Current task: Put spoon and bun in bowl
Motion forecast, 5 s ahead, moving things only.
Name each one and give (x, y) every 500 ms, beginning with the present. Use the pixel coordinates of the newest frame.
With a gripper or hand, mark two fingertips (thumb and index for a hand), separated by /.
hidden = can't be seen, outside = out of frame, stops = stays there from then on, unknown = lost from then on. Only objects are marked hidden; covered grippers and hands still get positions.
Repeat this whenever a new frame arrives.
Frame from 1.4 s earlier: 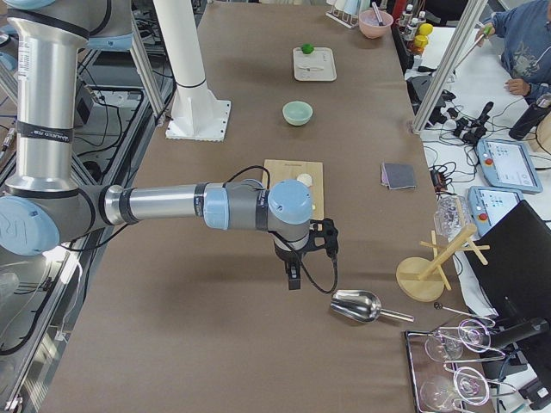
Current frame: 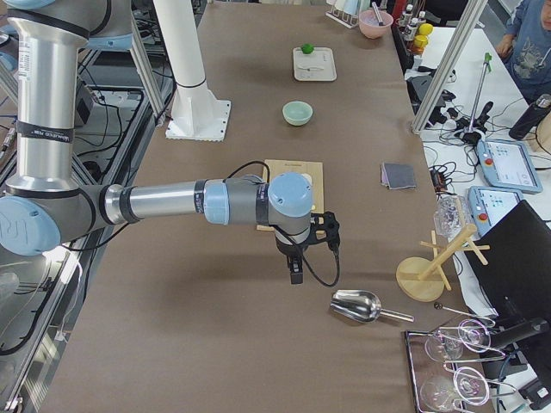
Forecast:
white bun: (304, 181) hidden hidden hidden hidden (304, 181) (304, 181) (304, 165) (304, 149) (304, 132) (296, 108)
left gripper: (297, 284)/(297, 279) (301, 275)/(301, 270) (305, 266)/(305, 261) (310, 244)/(310, 239) (312, 214)/(312, 209) (310, 192)/(310, 186) (304, 189)/(304, 181) (302, 172)/(303, 165) (301, 154)/(301, 148) (299, 136)/(300, 130) (291, 111)/(291, 106)
right gripper: outside outside outside outside (319, 23)/(319, 20) (323, 50)/(323, 47) (324, 55)/(324, 52) (323, 57)/(323, 54) (322, 59)/(322, 55) (320, 60)/(320, 57) (319, 63)/(319, 59)

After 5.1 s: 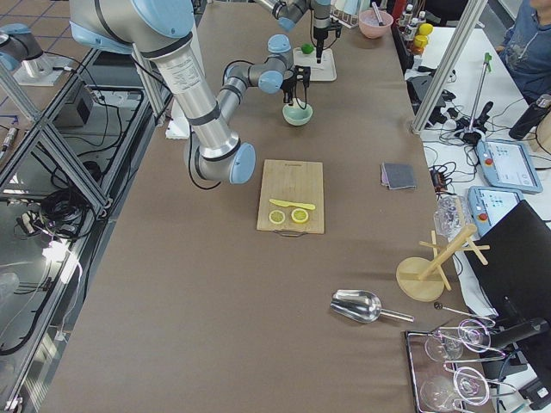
white bun: (294, 102) (295, 107) (296, 112) (296, 116) (296, 117) (296, 117) (296, 117) hidden hidden hidden hidden
white spoon: (311, 68) (311, 68) (311, 68) (311, 68) (311, 68) (311, 68) hidden hidden hidden hidden (301, 109)
left gripper: (288, 105)/(289, 101) (290, 110)/(291, 105) (292, 115)/(292, 110) (293, 121)/(294, 115) (294, 125)/(295, 119) (296, 128)/(297, 123) (300, 132)/(301, 127) (305, 145)/(305, 140) (310, 163)/(310, 157) (315, 178)/(315, 172) (320, 193)/(320, 188)
right gripper: (319, 64)/(319, 60) (315, 66)/(315, 63) (311, 69)/(311, 66) (309, 71)/(309, 68) (309, 71)/(309, 68) (311, 73)/(311, 71) (313, 79)/(313, 76) (307, 90)/(307, 87) (302, 94)/(302, 92) (312, 72)/(312, 69) (321, 52)/(321, 48)
hand on the left: outside outside outside outside (489, 8)/(484, 7) outside outside outside (485, 14)/(480, 17) outside outside
hand on the right: outside outside outside outside outside outside (525, 74)/(526, 81) (521, 58)/(520, 64) (513, 36)/(508, 41) (499, 22)/(494, 28) (486, 9)/(480, 15)

